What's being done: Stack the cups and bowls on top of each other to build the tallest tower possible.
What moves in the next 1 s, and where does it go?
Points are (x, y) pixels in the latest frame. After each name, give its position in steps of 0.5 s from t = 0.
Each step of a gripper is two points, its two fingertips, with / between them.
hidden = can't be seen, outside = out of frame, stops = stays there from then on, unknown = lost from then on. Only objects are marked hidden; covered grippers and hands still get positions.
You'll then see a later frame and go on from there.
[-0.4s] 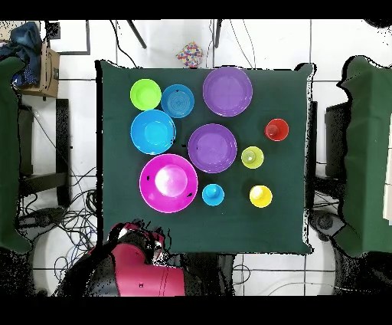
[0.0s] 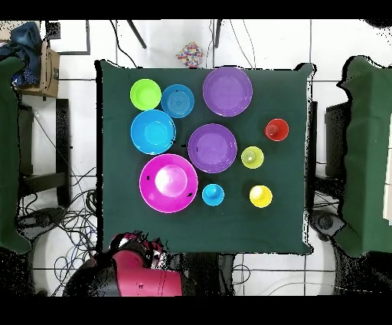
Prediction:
gripper: (144, 232)/(158, 237) (147, 239)/(159, 244) (150, 244)/(162, 248)

